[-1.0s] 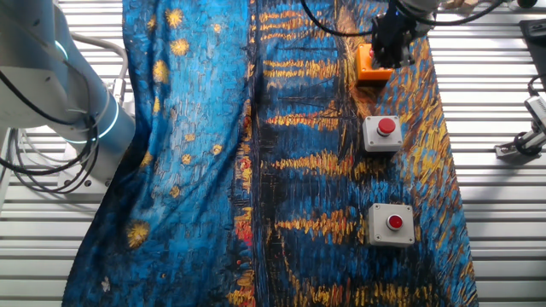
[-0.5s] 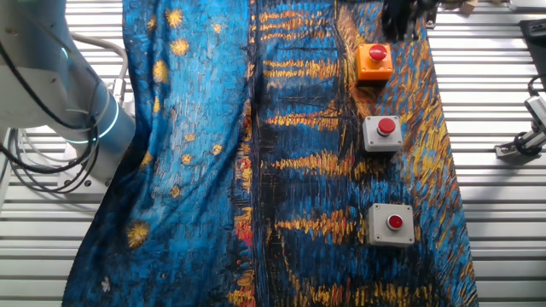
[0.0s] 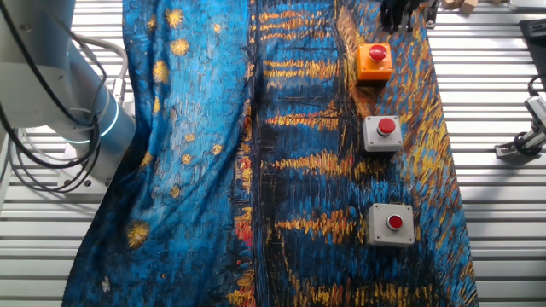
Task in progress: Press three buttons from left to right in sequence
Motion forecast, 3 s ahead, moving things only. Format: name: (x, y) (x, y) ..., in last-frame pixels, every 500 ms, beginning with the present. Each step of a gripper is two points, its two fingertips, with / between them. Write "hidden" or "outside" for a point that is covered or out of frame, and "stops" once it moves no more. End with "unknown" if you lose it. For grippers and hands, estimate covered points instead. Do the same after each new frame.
gripper: (379, 41)/(379, 41) (378, 43)/(378, 43) (377, 48)/(377, 48) (375, 54)/(375, 54) (373, 55)/(373, 55) (378, 44)/(378, 44) (378, 30)/(378, 30)

